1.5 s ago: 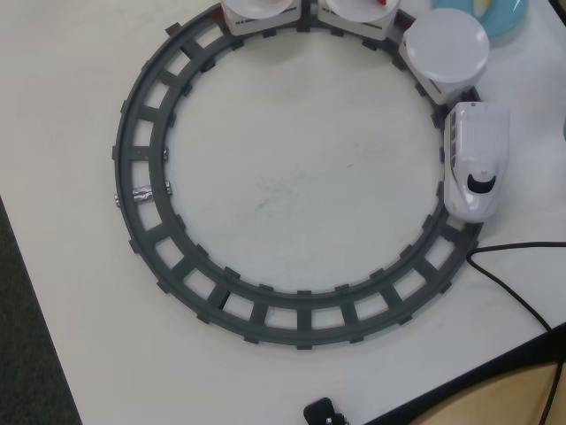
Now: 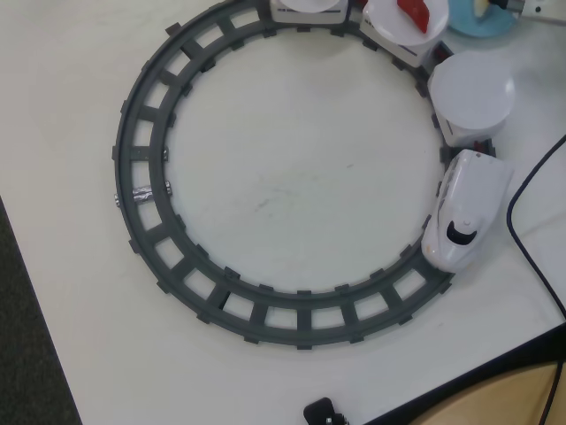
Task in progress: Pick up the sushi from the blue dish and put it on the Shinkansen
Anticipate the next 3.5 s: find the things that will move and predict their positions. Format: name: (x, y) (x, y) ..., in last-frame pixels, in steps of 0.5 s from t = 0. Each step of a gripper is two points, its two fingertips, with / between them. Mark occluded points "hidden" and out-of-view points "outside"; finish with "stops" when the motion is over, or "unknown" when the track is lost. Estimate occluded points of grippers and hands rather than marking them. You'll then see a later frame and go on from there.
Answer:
yellow and white sushi: (482, 3) hidden hidden (557, 7) (524, 117) (494, 172) (491, 195) (487, 217)
white toy Shinkansen train with plates: (437, 110) (441, 122) (444, 135) (446, 149) (445, 161) (444, 174) (441, 187) (438, 199)
red tuna sushi: (413, 12) (426, 21) (440, 31) (451, 44) (461, 58) (469, 73) (475, 87) (480, 104)
pink and white sushi: hidden hidden (363, 1) (371, 1) (385, 2) (398, 5) (411, 10) (426, 20)
white robot gripper: outside outside outside outside (490, 167)/(510, 154) (473, 179)/(494, 165) (472, 216)/(504, 185) outside

